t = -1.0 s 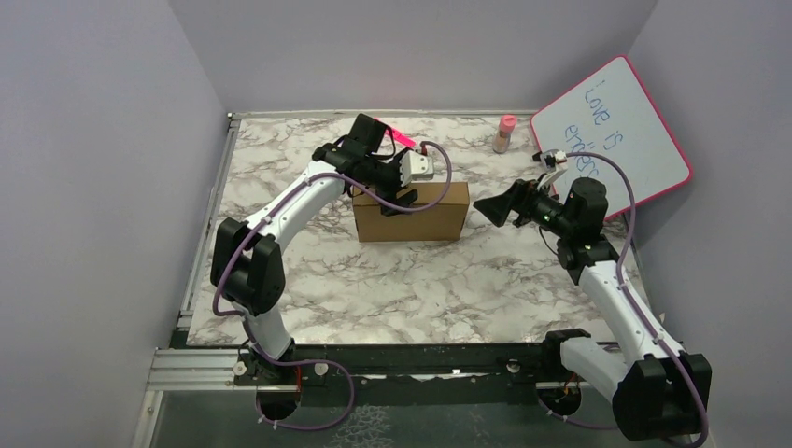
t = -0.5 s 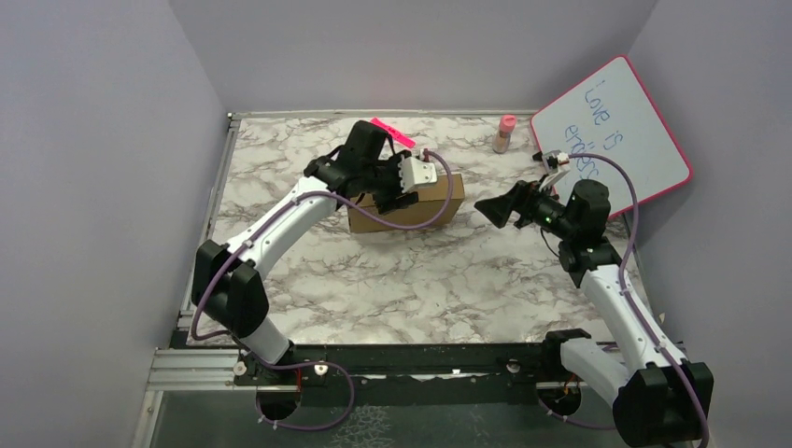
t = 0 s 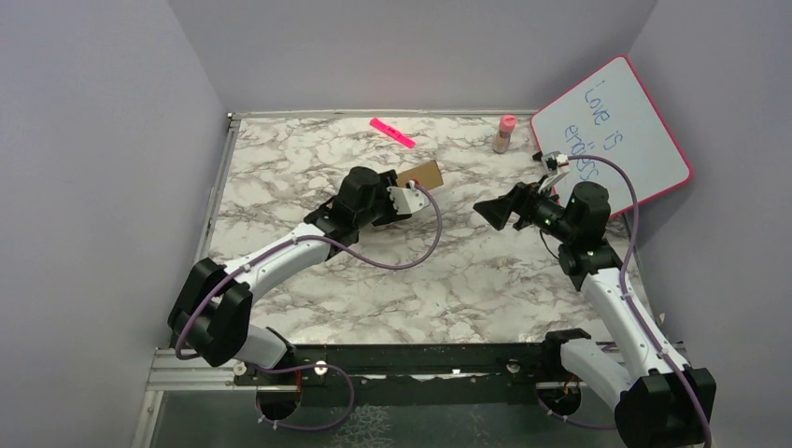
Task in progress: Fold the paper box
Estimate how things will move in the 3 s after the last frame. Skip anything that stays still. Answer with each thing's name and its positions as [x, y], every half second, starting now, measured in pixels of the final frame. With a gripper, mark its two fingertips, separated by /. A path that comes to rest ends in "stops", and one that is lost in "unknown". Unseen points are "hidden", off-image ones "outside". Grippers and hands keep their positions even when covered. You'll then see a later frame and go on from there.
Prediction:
brown cardboard box: [390, 194] [387, 203] [388, 213] stops
robot's left gripper: [385, 181]/[393, 202] [390, 186]/[405, 218] [402, 211]/[419, 243] [369, 187]/[399, 207] [286, 174]/[324, 169] [236, 196]/[279, 188] [225, 206]/[265, 193]
robot's right gripper: [477, 204]/[498, 198] [476, 205]/[498, 199] [476, 207]/[498, 201] [481, 210]/[507, 208] [502, 196]/[533, 197] [516, 189]/[549, 189] [516, 191]/[550, 191]

